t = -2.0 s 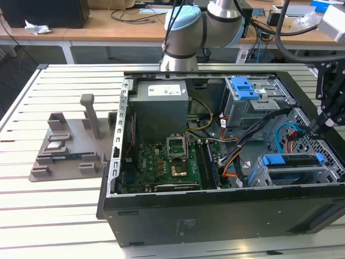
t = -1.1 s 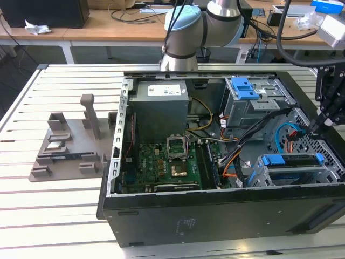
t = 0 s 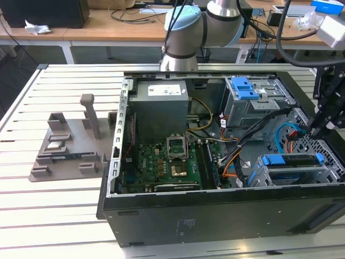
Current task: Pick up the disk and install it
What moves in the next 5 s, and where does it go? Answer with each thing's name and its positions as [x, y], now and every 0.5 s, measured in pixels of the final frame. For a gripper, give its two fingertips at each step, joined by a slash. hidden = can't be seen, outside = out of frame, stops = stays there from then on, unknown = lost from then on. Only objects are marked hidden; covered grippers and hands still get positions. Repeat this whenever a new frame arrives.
power cable with red and orange wires: [294, 138] [294, 138] [294, 138] [294, 138] [293, 138] [294, 140] [296, 142] [298, 145] [297, 148] stops
gripper: [317, 131]/[318, 132] [313, 125]/[323, 138] [311, 122]/[320, 135] [308, 115]/[317, 127] [308, 130]/[311, 135] [309, 132]/[310, 134] [310, 136]/[312, 139] [314, 146]/[316, 149] [312, 150]/[314, 153] [309, 152]/[311, 155] [308, 153]/[310, 155]

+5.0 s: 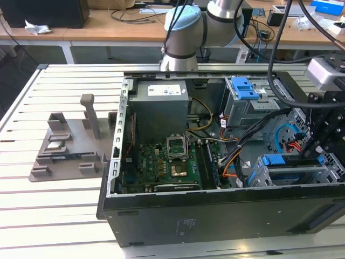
gripper: [308, 153]/[310, 155] [308, 152]/[310, 154] [307, 150]/[309, 153] [308, 151]/[310, 154] [307, 152]/[309, 155] [307, 153]/[309, 156] [306, 153]/[308, 156] [305, 152]/[309, 158] [312, 144]/[315, 150] [321, 138]/[321, 138] [322, 135]/[323, 136]

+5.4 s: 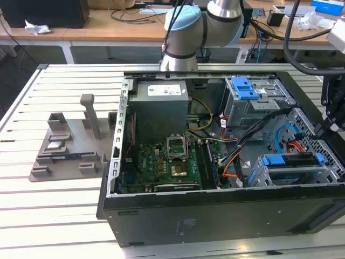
blue SATA data cable: [287, 135] [287, 135] [287, 135] [287, 135] [287, 135] [287, 136] [286, 136] [287, 138] [288, 139] [289, 141] [288, 143]
gripper: [323, 135]/[323, 135] [320, 131]/[326, 140] [315, 130]/[323, 141] [307, 131]/[314, 142] [302, 132]/[309, 143] [301, 132]/[309, 143] [303, 135]/[306, 140] [305, 137]/[305, 138] [308, 143]/[308, 143] [309, 149]/[309, 149] [308, 154]/[308, 154]

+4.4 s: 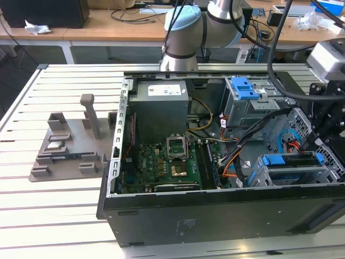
gripper: [309, 148]/[309, 148] [309, 153]/[309, 153] [307, 156]/[307, 156] [305, 158]/[305, 158] [303, 157]/[303, 158] [302, 156]/[302, 156] [300, 153]/[300, 153] [299, 153]/[299, 153] [299, 153]/[299, 153] [299, 150]/[301, 153] [304, 144]/[306, 147]

